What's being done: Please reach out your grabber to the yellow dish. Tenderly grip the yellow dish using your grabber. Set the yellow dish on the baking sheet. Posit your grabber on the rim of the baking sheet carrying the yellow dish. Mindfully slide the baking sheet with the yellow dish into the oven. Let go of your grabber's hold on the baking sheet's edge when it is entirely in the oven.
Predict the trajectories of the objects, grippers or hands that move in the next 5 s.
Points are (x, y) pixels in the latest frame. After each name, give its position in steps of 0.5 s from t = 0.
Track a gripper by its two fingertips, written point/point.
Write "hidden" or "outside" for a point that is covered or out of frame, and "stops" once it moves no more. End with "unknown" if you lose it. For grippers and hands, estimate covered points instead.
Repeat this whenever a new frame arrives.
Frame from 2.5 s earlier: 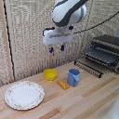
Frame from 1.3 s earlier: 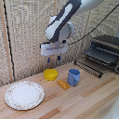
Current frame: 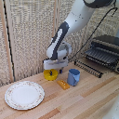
yellow bowl: (51, 74) (51, 74) (44, 72) (43, 60) (47, 48) (56, 41) (66, 34) (78, 30) (91, 30) (97, 37) (97, 43)
gripper: (61, 73)/(52, 75) (59, 74)/(53, 75) (51, 72)/(50, 72) (49, 61)/(49, 61) (54, 49)/(54, 49) (62, 42)/(61, 42) (72, 36)/(72, 36) (85, 31)/(85, 31) (99, 31)/(99, 31) (104, 38)/(104, 38) (104, 44)/(103, 44)

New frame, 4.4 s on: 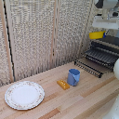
yellow bowl: (97, 35) (97, 41) (97, 47) (96, 50) (99, 50) (99, 51) (98, 52) stops
gripper: (104, 37)/(104, 37) (103, 43)/(103, 43) (105, 49)/(104, 48) (103, 52)/(103, 52) (106, 51)/(106, 51) (106, 53)/(105, 53) (108, 50)/(101, 48) (107, 45)/(100, 42) (110, 39)/(101, 37) (113, 33)/(102, 33) (115, 28)/(103, 29)

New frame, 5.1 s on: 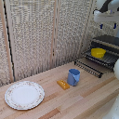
gripper: (115, 27)/(103, 28) (116, 25)/(104, 26) (111, 23)/(99, 26) (109, 25)/(97, 29) (108, 29)/(97, 34) (105, 33)/(96, 40) (99, 40)/(91, 47) (94, 49)/(88, 57) (93, 52)/(90, 60) (95, 53)/(92, 61) (96, 53)/(93, 61)

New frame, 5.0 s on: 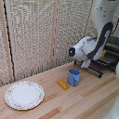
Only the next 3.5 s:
yellow bowl: (99, 53) (99, 53) (99, 52) (100, 52) (102, 51) hidden hidden hidden
gray baking sheet: (103, 55) (103, 55) (103, 55) (104, 54) (106, 53) (107, 52) (109, 51) (110, 50)
gripper: (96, 53)/(93, 61) (97, 56)/(96, 60) (96, 58)/(96, 59) (96, 56)/(96, 57) (98, 56)/(97, 57) (102, 55)/(102, 56) (106, 55)/(105, 55) (102, 54)/(102, 56)

